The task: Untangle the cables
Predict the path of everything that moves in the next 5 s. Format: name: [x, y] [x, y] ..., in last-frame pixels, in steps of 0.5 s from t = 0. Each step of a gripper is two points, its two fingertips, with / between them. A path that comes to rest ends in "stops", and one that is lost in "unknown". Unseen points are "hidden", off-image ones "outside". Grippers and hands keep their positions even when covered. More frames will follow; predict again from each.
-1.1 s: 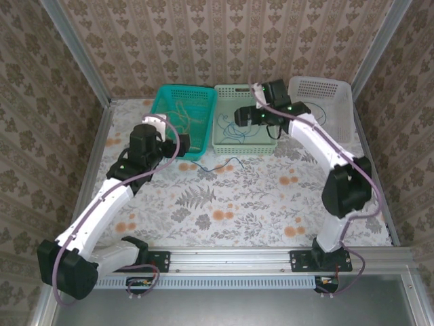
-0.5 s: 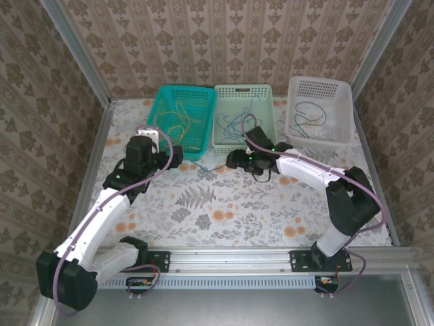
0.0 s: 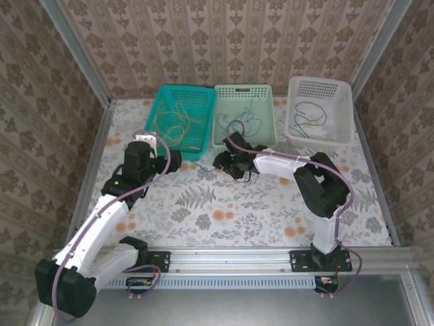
thin blue cable: [219, 165] [219, 169] [218, 173] [218, 175] [224, 152] [236, 126] [235, 130] stops
robot's left gripper: [151, 154]/[176, 153] [148, 154]/[173, 152] [148, 154]/[173, 153] [146, 156]/[171, 154] [147, 157]/[172, 154] [147, 157]/[172, 154] [148, 159]/[172, 156] [144, 158]/[169, 155] [123, 162]/[149, 158] [125, 168]/[150, 166] [127, 159]/[151, 158]
robot's right gripper: [217, 166]/[227, 172] [218, 165]/[226, 170] [225, 171]/[226, 171] [223, 169]/[224, 169] [234, 135]/[234, 135] [241, 110]/[242, 110] [238, 116]/[257, 120] [259, 122]/[281, 121] [293, 149]/[318, 149] [292, 152]/[316, 153] [293, 151]/[316, 153]

